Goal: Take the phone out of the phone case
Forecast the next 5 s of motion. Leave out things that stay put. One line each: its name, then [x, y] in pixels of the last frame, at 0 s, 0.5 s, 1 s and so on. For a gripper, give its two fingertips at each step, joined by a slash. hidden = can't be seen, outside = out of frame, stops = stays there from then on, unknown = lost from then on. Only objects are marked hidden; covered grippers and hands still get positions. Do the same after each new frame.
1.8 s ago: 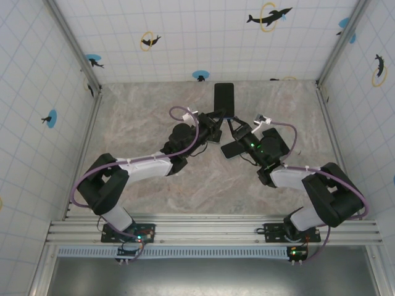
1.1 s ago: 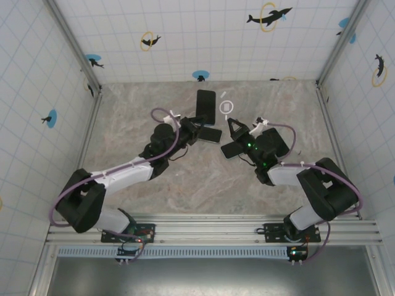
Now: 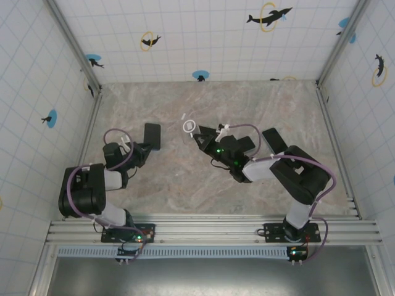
clear case with white ring and sticker: [189, 126] [181, 133] [179, 137] [173, 138] [168, 139] [166, 139] stops
robot's left gripper: [152, 144]/[153, 143] [149, 147]/[149, 146] [148, 152]/[149, 146] [143, 154]/[148, 146] [140, 155]/[147, 148] [138, 157]/[146, 149] [135, 149]/[143, 142] [137, 142]/[147, 136] [156, 140]/[167, 134] stops
robot's right gripper: [195, 135]/[196, 136] [187, 141]/[188, 141] [183, 144]/[185, 145] [180, 147]/[181, 147] [172, 146]/[173, 147] [167, 145]/[171, 147] [167, 148]/[175, 150] [178, 140]/[192, 139] [203, 136]/[218, 128] [207, 136]/[218, 123] [207, 141]/[215, 126]

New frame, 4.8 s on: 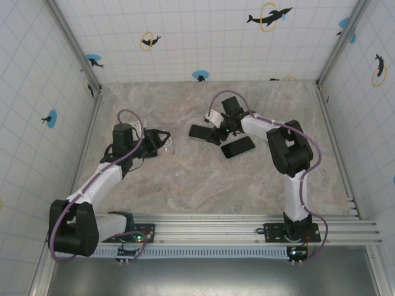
black phone with pale edge: [206, 134] [206, 134] [206, 134] [206, 134] [207, 131] [208, 127] [210, 124] [210, 124] [211, 122] [212, 118] [215, 112]
clear case with white ring: [206, 134] [206, 134] [206, 134] [206, 134] [207, 131] [208, 127] [210, 124] [210, 124] [211, 122] [212, 118] [215, 112]
robot's left gripper: [159, 141]/[169, 134] [158, 141]/[168, 134] [157, 143]/[167, 137] [156, 144]/[167, 138] [158, 145]/[169, 139] [172, 139]/[182, 133] [193, 121]/[200, 117] [199, 121]/[204, 118] [204, 116]/[206, 115] [206, 110]/[207, 110] [207, 102]/[208, 101]
robot's right gripper: [207, 140]/[216, 125] [206, 142]/[213, 127] [204, 142]/[210, 127] [204, 141]/[207, 129] [204, 140]/[210, 129] [204, 129]/[214, 120] [203, 132]/[214, 124] [204, 129]/[215, 122] [205, 128]/[216, 122] [212, 131]/[226, 124] [228, 135]/[235, 136]

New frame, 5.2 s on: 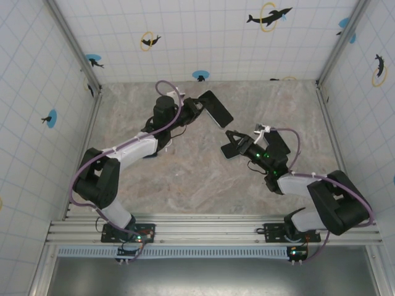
black phone with pale edge: [216, 109] [217, 108] [218, 107] [217, 104] [219, 106] [222, 109] [215, 113] [212, 126] stops
clear case with white ring: [216, 109] [217, 108] [218, 107] [217, 104] [219, 107] [222, 109] [215, 113] [212, 126] [212, 129] [211, 128] [210, 126]
robot's left gripper: [207, 102]/[208, 101] [210, 101]/[210, 100] [210, 101]/[210, 99] [207, 98]/[208, 96] [204, 94]/[204, 93] [211, 100]/[212, 99] [209, 103]/[209, 103] [210, 115]/[210, 116] [210, 118]/[210, 119] stops
robot's right gripper: [227, 131]/[231, 133] [226, 124]/[226, 126] [223, 124]/[223, 125] [222, 123]/[222, 123] [218, 121]/[219, 120] [222, 119]/[223, 118] [227, 127]/[233, 121] [224, 149]/[227, 140] [217, 149]/[218, 144] [216, 149]/[216, 146] [214, 148]/[214, 145]

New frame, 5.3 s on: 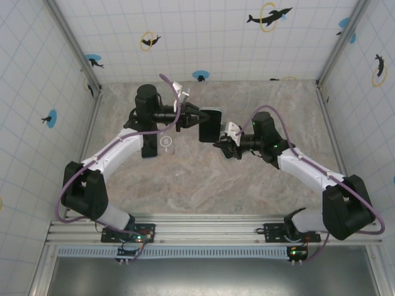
black phone with pale edge: [210, 126] [210, 126] [211, 126] [212, 126] [213, 125] [213, 123] [214, 121] [215, 118] [215, 118] [222, 113] [224, 106]
clear case with white ring: [210, 125] [210, 126] [211, 126] [212, 126] [213, 125] [213, 123] [214, 121] [215, 118] [215, 118] [222, 113] [224, 106]
robot's left gripper: [210, 117]/[210, 118] [211, 116]/[211, 117] [214, 122]/[214, 123] [210, 113]/[211, 113] [209, 111]/[210, 110] [209, 109]/[210, 108] [209, 110]/[209, 110] [210, 108]/[210, 107] [211, 112]/[212, 108] [203, 116]/[206, 111] [210, 126]/[213, 118]
robot's right gripper: [213, 144]/[214, 141] [212, 142]/[213, 139] [217, 128]/[219, 124] [229, 137]/[235, 131] [230, 136]/[234, 133] [227, 136]/[231, 133] [223, 137]/[226, 136] [223, 133]/[223, 134] [225, 130]/[225, 130] [230, 125]/[230, 126] [230, 119]/[230, 120]

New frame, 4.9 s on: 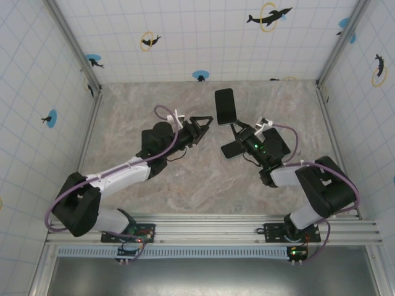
black phone with pale edge: [225, 107] [220, 105] [219, 105] [219, 104] [218, 104] [214, 108] [202, 122] [192, 133] [189, 137] stops
clear case with white ring: [225, 107] [220, 105] [219, 105] [219, 105] [220, 105] [227, 107] [223, 116] [215, 126] [213, 130] [213, 132] [212, 134]
robot's left gripper: [208, 126]/[211, 118] [218, 128]/[220, 119] [221, 126]/[222, 117] [220, 119]/[220, 114] [222, 113]/[222, 113] [218, 117]/[218, 117] [203, 135]/[203, 134] [192, 141]/[192, 141] [191, 145]/[192, 144] stops
robot's right gripper: [231, 119]/[231, 120] [226, 119]/[226, 119] [224, 119]/[224, 120] [223, 119]/[223, 120] [223, 120]/[223, 120] [230, 118]/[230, 119] [227, 126]/[227, 126] [219, 136]/[220, 137] [217, 139]/[218, 140] stops

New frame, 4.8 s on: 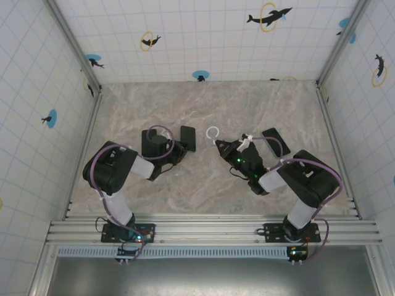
clear case with white ring: [212, 133] [211, 136] [211, 139] [209, 140] [209, 142] [207, 144] [204, 144] stops
robot's left gripper: [189, 147]/[190, 144] [187, 150]/[191, 144] [183, 153]/[188, 147] [179, 150]/[184, 144] [175, 142]/[182, 136] [174, 141]/[181, 136] [174, 142]/[181, 137] [175, 143]/[181, 138] [174, 145]/[181, 139] [175, 145]/[182, 139] [175, 142]/[183, 136]
robot's right gripper: [217, 141]/[218, 142] [217, 143]/[218, 143] [215, 146]/[216, 147] [213, 147]/[214, 147] [212, 148]/[214, 149] [209, 150]/[211, 151] [208, 151]/[209, 152] [206, 150]/[207, 151] [208, 147]/[209, 148] [204, 146]/[208, 149] [205, 145]/[212, 148]

